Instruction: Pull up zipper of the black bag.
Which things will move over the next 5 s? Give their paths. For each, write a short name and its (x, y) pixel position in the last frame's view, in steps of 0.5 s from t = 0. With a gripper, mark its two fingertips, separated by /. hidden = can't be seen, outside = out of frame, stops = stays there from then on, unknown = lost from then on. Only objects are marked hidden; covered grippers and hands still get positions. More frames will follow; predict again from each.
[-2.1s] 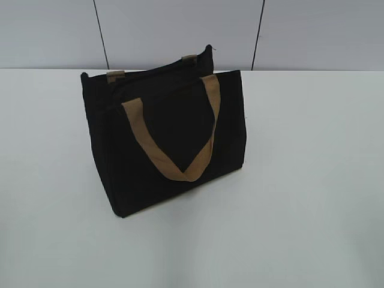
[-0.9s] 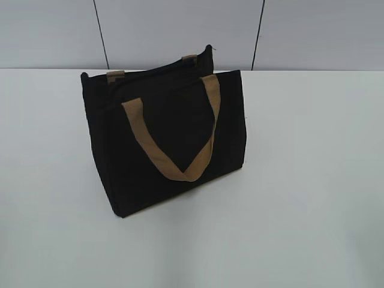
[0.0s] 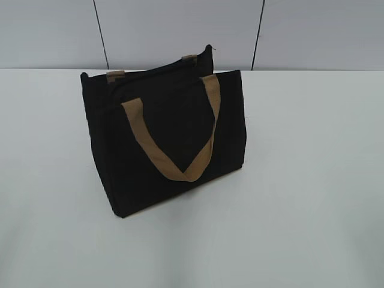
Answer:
robot's left gripper: outside outside outside/(3, 127) (33, 127)/(49, 143) (81, 146)/(93, 161) (100, 167)/(107, 186) (104, 154)/(112, 172) (112, 152)/(120, 168) (118, 155)/(121, 162) (120, 156)/(122, 159) (103, 133)/(105, 136)

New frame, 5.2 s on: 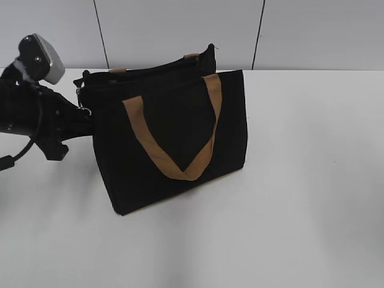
metal zipper pull with ring: (83, 105) (81, 70) (101, 72) (102, 71) (102, 71) (101, 72) (100, 75) (100, 79) (119, 78) (145, 75) (172, 72)
robot's left gripper: (94, 122)/(96, 125) (68, 80)/(70, 85) (58, 65)/(60, 70) (57, 65)/(60, 70) (57, 65)/(60, 70) (57, 66)/(60, 71) (57, 65)/(59, 70) (51, 83)/(53, 88) (37, 105)/(39, 110) (29, 115)/(30, 120) (10, 126)/(12, 130)
robot's right gripper: outside outside (250, 22)/(271, 15) (136, 51)/(150, 34) (102, 80)/(115, 62) (103, 81)/(113, 67) (101, 81)/(104, 77) (103, 83)/(103, 83) (113, 76)/(113, 76) (143, 81)/(143, 81) (175, 74)/(175, 74)

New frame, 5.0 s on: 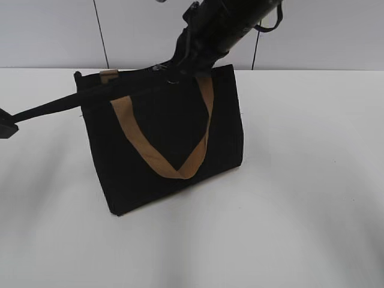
metal zipper pull with ring: (169, 73) (196, 69) (206, 72) stops
robot's left gripper: (11, 126)/(13, 130) (11, 124)/(13, 129) (16, 114)/(24, 128) (18, 94)/(38, 112) outside outside outside outside outside stops
robot's right gripper: (171, 75)/(171, 75) (213, 71)/(213, 71) (210, 68)/(221, 57) (234, 32)/(246, 17) (328, 24)/(346, 8) outside outside stops

